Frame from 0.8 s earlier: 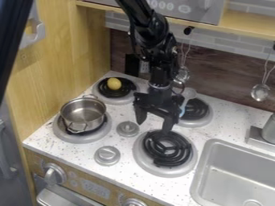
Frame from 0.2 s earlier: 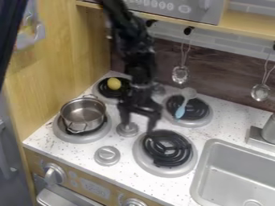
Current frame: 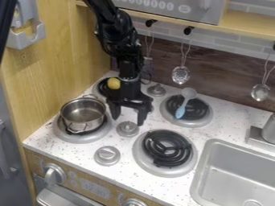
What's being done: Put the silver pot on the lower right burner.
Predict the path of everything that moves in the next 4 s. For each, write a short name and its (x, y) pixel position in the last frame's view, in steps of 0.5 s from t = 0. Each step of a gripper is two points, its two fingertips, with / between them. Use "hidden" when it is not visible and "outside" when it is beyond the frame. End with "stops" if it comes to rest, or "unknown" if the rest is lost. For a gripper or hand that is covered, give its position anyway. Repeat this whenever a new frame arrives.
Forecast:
silver pot: (83, 114) (83, 114) (82, 115) (78, 115) (100, 113) (131, 124) (152, 133) (158, 139) (163, 145)
black robot gripper: (115, 119)/(140, 126) (99, 109)/(124, 114) (90, 116)/(111, 120) (91, 123)/(101, 126) (118, 120)/(123, 121) (149, 134)/(154, 137) (168, 143)/(176, 148) (168, 142)/(186, 151) (167, 141)/(195, 155)

